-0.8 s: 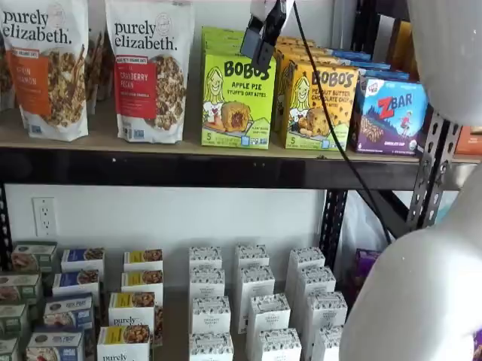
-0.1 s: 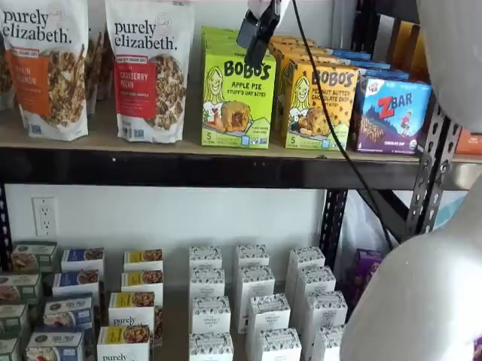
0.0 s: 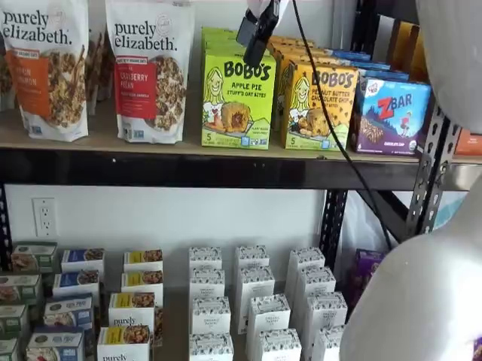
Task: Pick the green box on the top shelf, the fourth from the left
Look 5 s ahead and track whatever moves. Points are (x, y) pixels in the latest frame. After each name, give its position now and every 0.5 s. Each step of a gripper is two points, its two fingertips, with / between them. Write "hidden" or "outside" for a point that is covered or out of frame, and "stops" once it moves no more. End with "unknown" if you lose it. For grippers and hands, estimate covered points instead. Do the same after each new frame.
robot gripper: (250, 65)/(244, 52) (251, 67)/(246, 53) (257, 73)/(251, 59) (259, 80)/(253, 66) (260, 83)/(254, 68) (261, 84)/(255, 69) (258, 88)/(252, 72) (255, 89)/(252, 75) (254, 88)/(251, 77) stops

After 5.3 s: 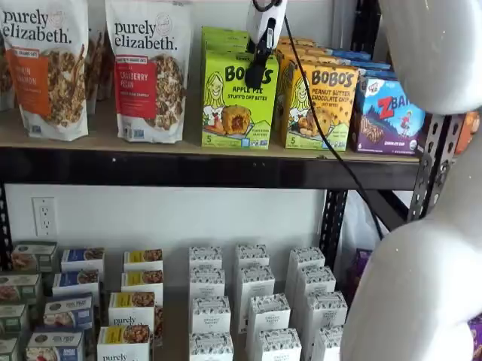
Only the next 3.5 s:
green Bobo's apple pie box: (240, 100) (240, 99) (241, 101) (244, 100) (247, 98) (250, 96) (264, 101) (276, 105)
robot gripper: (252, 87)/(251, 80) (252, 86)/(251, 78) (254, 84)/(252, 76) (256, 81)/(254, 73) (259, 77)/(257, 70) (262, 74)/(260, 66) (278, 78)/(274, 71) (290, 82)/(286, 74)

